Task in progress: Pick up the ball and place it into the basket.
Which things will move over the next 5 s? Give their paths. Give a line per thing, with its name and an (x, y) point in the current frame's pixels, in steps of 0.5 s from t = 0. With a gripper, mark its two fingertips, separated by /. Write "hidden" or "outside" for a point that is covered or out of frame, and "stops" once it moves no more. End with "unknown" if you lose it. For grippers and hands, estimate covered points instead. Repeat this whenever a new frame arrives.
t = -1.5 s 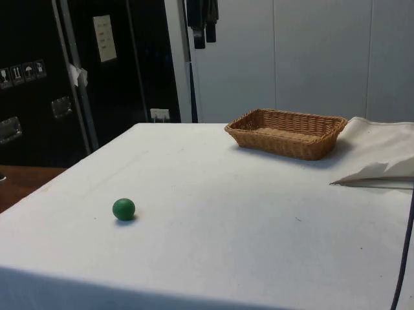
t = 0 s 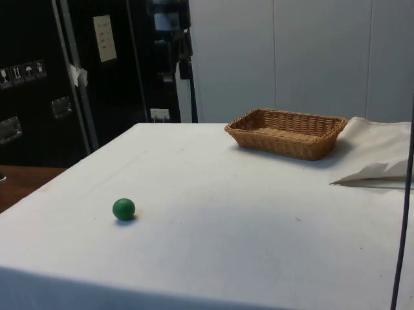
green ball: (124, 209) (124, 209) (124, 209) (124, 209) (124, 209) (124, 209) (124, 209) (124, 210) (124, 210) (126, 198) (139, 174)
black robot gripper: (169, 88)/(185, 77) (154, 110)/(171, 96) (139, 131)/(157, 115) (127, 153)/(146, 135) (118, 178)/(139, 159) (110, 204)/(132, 182) (105, 216)/(127, 195) (111, 218)/(128, 201) (117, 220)/(128, 207) (118, 210)/(130, 197) (131, 186)/(142, 174)

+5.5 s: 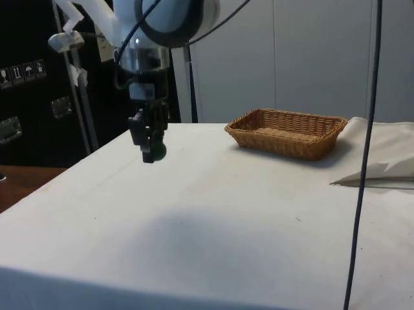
green ball: (156, 150) (174, 130) (188, 110) (196, 93) (205, 76) (214, 65) (226, 78) (237, 90) (247, 93) (257, 95) (267, 102)
black robot gripper: (148, 161)/(158, 150) (167, 140)/(175, 130) (180, 120)/(189, 111) (189, 103)/(197, 94) (198, 86)/(206, 78) (207, 74)/(214, 67) (220, 86)/(226, 79) (232, 98)/(237, 91) (242, 100)/(247, 93) (252, 102)/(257, 96) (262, 109)/(267, 103)

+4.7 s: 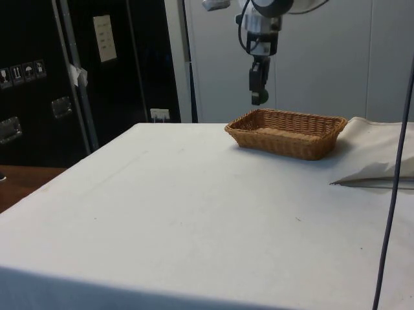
green ball: (261, 96) (272, 106) (279, 112) (283, 115) (285, 119) (284, 131) (284, 137) stops
black robot gripper: (256, 103)/(261, 97) (267, 113)/(272, 107) (274, 120)/(279, 113) (278, 123)/(283, 116) (280, 125)/(286, 117) (282, 126)/(290, 114) (279, 125)/(288, 111) (268, 118)/(277, 105) (254, 111)/(264, 99) (241, 103)/(251, 93) (224, 101)/(234, 91)

